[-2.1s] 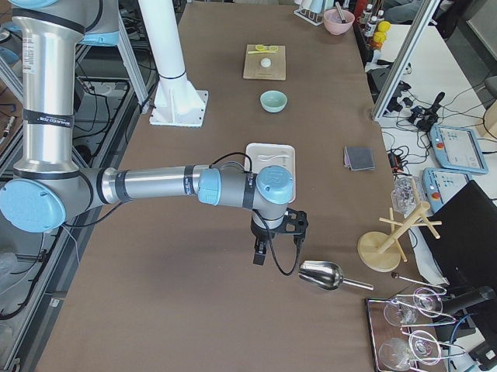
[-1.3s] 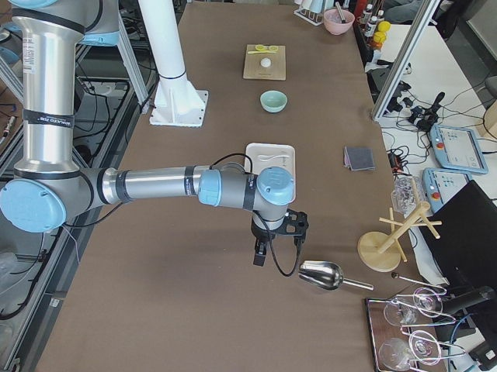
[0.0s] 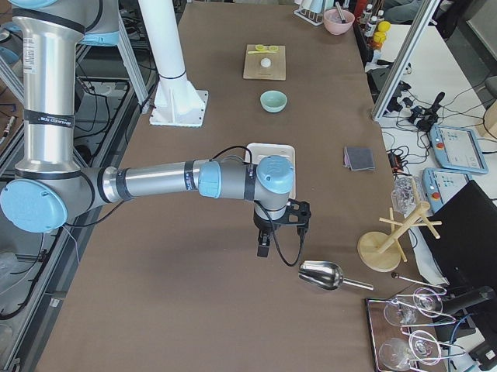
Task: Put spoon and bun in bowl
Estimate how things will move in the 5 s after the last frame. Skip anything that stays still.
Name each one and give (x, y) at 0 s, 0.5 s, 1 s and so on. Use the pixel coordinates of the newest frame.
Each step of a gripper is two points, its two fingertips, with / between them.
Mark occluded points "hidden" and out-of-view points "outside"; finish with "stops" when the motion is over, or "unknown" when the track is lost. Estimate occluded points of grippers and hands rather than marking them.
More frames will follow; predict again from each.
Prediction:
white spoon: (272, 157) hidden hidden (272, 157) (272, 157) (272, 157) (272, 157) (273, 156) (274, 155) (277, 145) (282, 127)
robot's left gripper: outside outside (302, 5)/(297, 12) (303, 19)/(298, 25) (303, 21)/(298, 27) (301, 24)/(297, 30) (301, 25)/(296, 30) (301, 25)/(296, 30) (301, 25)/(296, 31) (301, 27)/(296, 33) (291, 44)/(287, 49)
robot's right gripper: (266, 226)/(262, 253) (275, 209)/(275, 235) (285, 173)/(292, 195) (288, 151)/(294, 169) (286, 144)/(290, 160) (281, 147)/(286, 162) (277, 148)/(282, 162) (275, 152)/(279, 163) (276, 157)/(277, 159) (283, 146)/(284, 148) (289, 127)/(289, 130)

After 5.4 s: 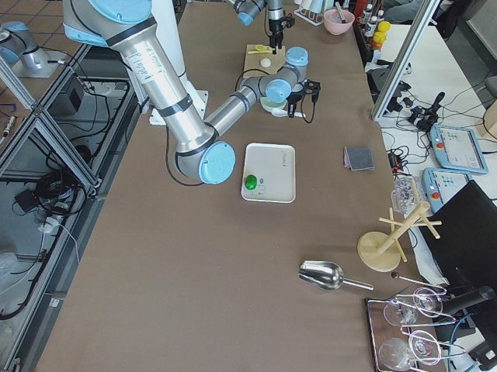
white spoon: (286, 113) (284, 106) (282, 99) (281, 93) (282, 93) (283, 94) (280, 98) (277, 102) hidden hidden hidden
white bun: (266, 63) hidden hidden hidden hidden hidden hidden (275, 64) (277, 79) (275, 90) (271, 97)
robot's left gripper: (279, 50)/(274, 55) (270, 59)/(264, 65) (267, 61)/(262, 66) (266, 60)/(265, 61) (272, 56)/(271, 57) (275, 58)/(274, 59) (276, 60)/(275, 60) (274, 71)/(274, 72) (277, 91)/(276, 91) (279, 93)/(279, 95) (286, 82)/(283, 86)
robot's right gripper: (291, 115)/(291, 118) (290, 105)/(289, 108) (288, 98)/(288, 100) (287, 94)/(286, 97) (288, 95)/(287, 98) (288, 94)/(287, 97) (289, 92)/(288, 97) (299, 91)/(295, 106) (299, 115)/(297, 132) (300, 124)/(298, 140) (302, 136)/(303, 153)

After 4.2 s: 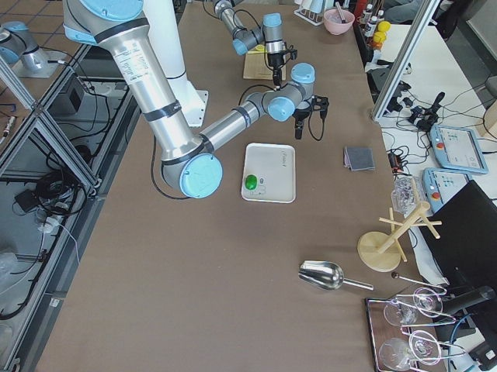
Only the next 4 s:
white bun: (277, 87) (273, 94) (269, 100) stops
robot's left gripper: (278, 93)/(277, 94) (282, 90)/(279, 94) (293, 65)/(288, 71) (303, 21)/(296, 29) outside/(293, 7) outside/(284, 3) outside outside outside
robot's right gripper: (300, 121)/(298, 137) (301, 128)/(301, 144) (302, 148)/(304, 167) (298, 179)/(300, 199) (297, 213)/(303, 237) (287, 239)/(291, 267) (282, 244)/(284, 272) (279, 246)/(281, 274) (278, 246)/(280, 274)

